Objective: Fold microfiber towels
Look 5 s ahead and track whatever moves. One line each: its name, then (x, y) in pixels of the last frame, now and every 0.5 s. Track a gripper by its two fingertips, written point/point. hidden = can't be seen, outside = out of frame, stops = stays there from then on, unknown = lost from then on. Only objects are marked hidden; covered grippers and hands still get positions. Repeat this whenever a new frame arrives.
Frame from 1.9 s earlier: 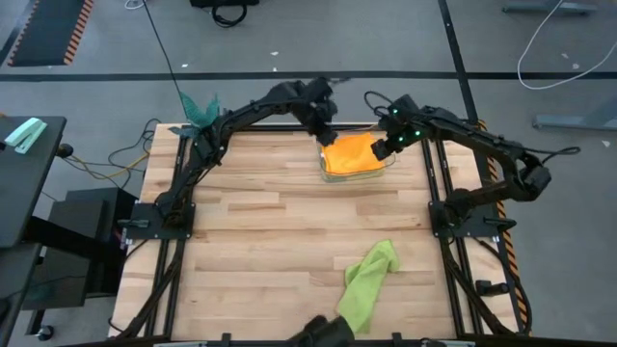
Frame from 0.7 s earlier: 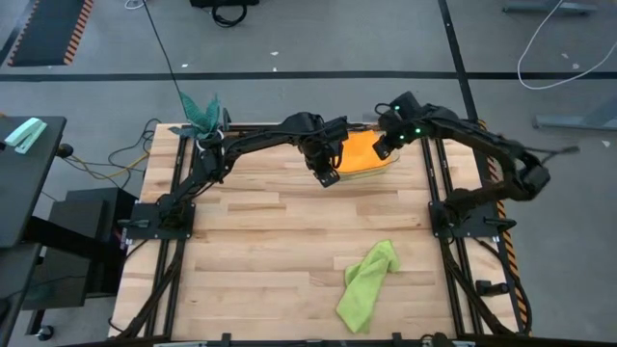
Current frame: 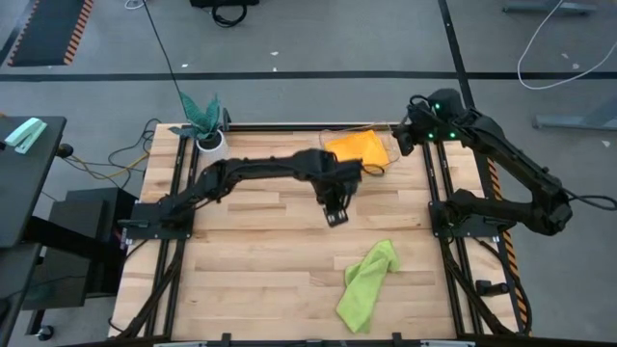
robot's left gripper: (335, 207)/(337, 212) (357, 222)/(357, 228) (355, 225)/(355, 230) (352, 228)/(354, 232) (349, 249)/(353, 253) (346, 266)/(352, 269) (351, 268)/(358, 270) (343, 270)/(352, 272) (347, 268)/(356, 270) (354, 275)/(362, 277) (359, 269)/(359, 269)
robot's right gripper: (391, 135)/(392, 134) (395, 144)/(396, 143) (395, 144)/(396, 143) (393, 151)/(393, 151) (386, 168)/(387, 167) (386, 181)/(386, 180) (387, 190)/(387, 188) stops

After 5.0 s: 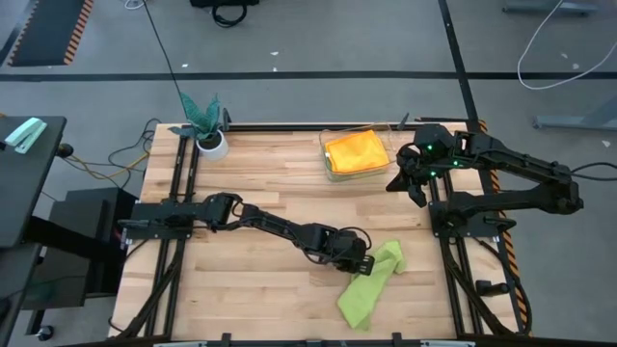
green microfiber towel: (370, 283) (363, 263) (342, 242) (332, 228) (337, 214) (343, 202) (345, 199) (346, 197) (348, 197) (356, 200) (362, 203)
robot's left gripper: (359, 269)/(359, 269) (363, 256)/(364, 256) (348, 226)/(349, 226) (340, 204)/(341, 204) (346, 192)/(346, 193) (357, 180)/(358, 181) (358, 175)/(359, 176) (360, 174)/(361, 174) (360, 174)/(360, 174) (348, 179)/(349, 180) (325, 185)/(326, 185)
robot's right gripper: (386, 191)/(386, 190) (387, 191)/(386, 190) (387, 191)/(387, 190) (385, 191)/(385, 190) (375, 218)/(374, 214) (362, 215)/(363, 210) (358, 210)/(359, 205) (355, 203)/(358, 199) (360, 202)/(360, 202) (380, 199)/(380, 199) (392, 205)/(392, 205)

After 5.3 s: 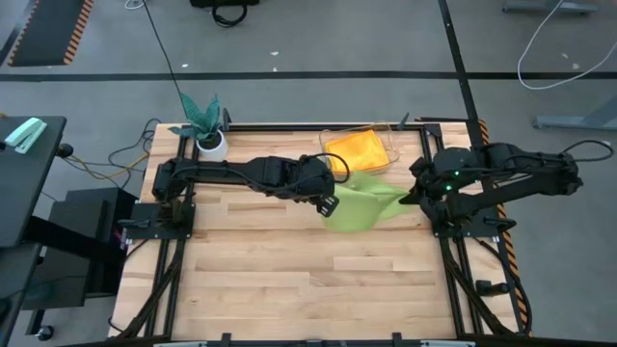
green microfiber towel: (362, 202) (377, 217) (394, 228) (393, 225) (382, 214) (372, 198) (367, 194) (362, 191) stops
robot's left gripper: (320, 188)/(321, 189) (328, 214)/(331, 217) (345, 209)/(348, 216) (355, 182)/(357, 189) (352, 207)/(353, 216) (360, 205)/(364, 214) (359, 196)/(364, 203) (360, 200)/(364, 206) (361, 200)/(365, 207) (361, 201)/(364, 205) (349, 199)/(351, 202)
robot's right gripper: (399, 203)/(399, 203) (406, 208)/(406, 208) (420, 223)/(420, 223) (409, 217)/(409, 217) (394, 196)/(394, 196) (387, 182)/(387, 182) (382, 176)/(382, 176) (373, 176)/(373, 176) (367, 176)/(367, 176) stops

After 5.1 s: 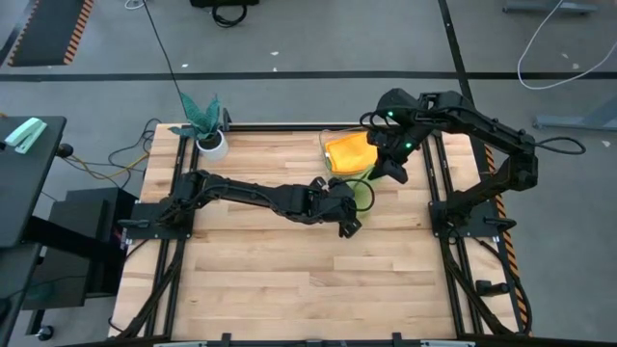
green microfiber towel: (360, 191) (362, 193) (367, 194) (373, 194) (389, 194) (380, 195) (370, 193) stops
robot's left gripper: (347, 200)/(349, 202) (346, 196)/(347, 198) (345, 187)/(345, 188) (349, 179)/(349, 179) (338, 162)/(338, 162) (347, 193)/(350, 198) (356, 197)/(359, 204) (357, 201)/(361, 208) (353, 197)/(357, 204) stops
robot's right gripper: (369, 179)/(369, 179) (373, 182)/(373, 182) (378, 181)/(378, 181) (383, 182)/(383, 182) (399, 179)/(399, 179) (393, 180)/(393, 180) (382, 180)/(382, 180) (378, 181)/(378, 181) stops

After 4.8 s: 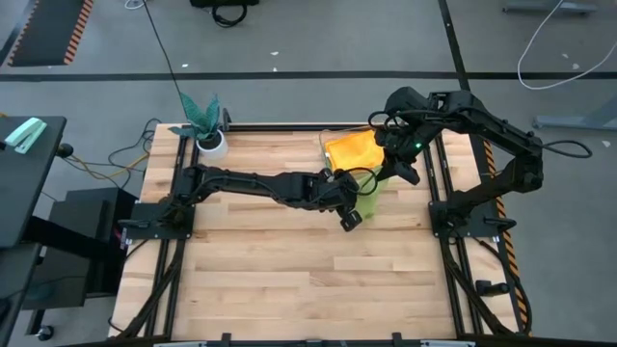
green microfiber towel: (366, 194) (368, 194) (369, 194) (367, 194) (365, 216) (356, 237) (356, 244) (359, 247) (348, 251) (348, 237) (347, 225)
robot's left gripper: (352, 195)/(355, 200) (352, 191)/(354, 194) (338, 180)/(338, 180) (324, 163)/(324, 163) (319, 195)/(319, 195) (310, 216)/(311, 217) (309, 229)/(309, 229) (306, 233)/(306, 233) (305, 243)/(305, 243) (306, 214)/(306, 214) (304, 193)/(304, 193)
robot's right gripper: (376, 181)/(376, 181) (376, 181)/(376, 181) (388, 183)/(388, 183) (401, 191)/(401, 191) (409, 220)/(409, 220) (410, 242)/(410, 242) (414, 247)/(414, 247) (415, 252)/(415, 252) (405, 247)/(405, 247) (394, 224)/(394, 224) (389, 202)/(389, 202)

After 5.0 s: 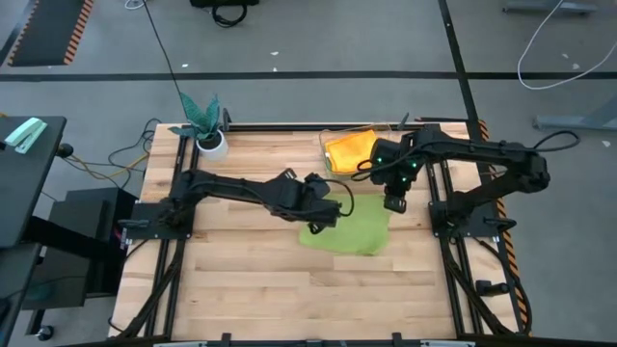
green microfiber towel: (347, 225) (347, 226) (352, 228) (353, 234) (353, 237) stops
robot's left gripper: (304, 193)/(304, 193) (310, 193)/(310, 193) (312, 201)/(312, 201) (318, 213)/(319, 213) (316, 216)/(316, 216) (308, 226)/(309, 227) (307, 224)/(309, 228) (306, 221)/(310, 228) (311, 202)/(314, 207) (311, 190)/(313, 193) (329, 194)/(329, 195)
robot's right gripper: (389, 202)/(389, 202) (389, 209)/(389, 209) (390, 213)/(390, 213) (394, 227)/(394, 227) (385, 250)/(385, 250) (378, 258)/(378, 258) (381, 266)/(381, 260) (381, 275)/(380, 267) (371, 253)/(371, 246) (390, 241)/(392, 238) (392, 243)/(394, 241)

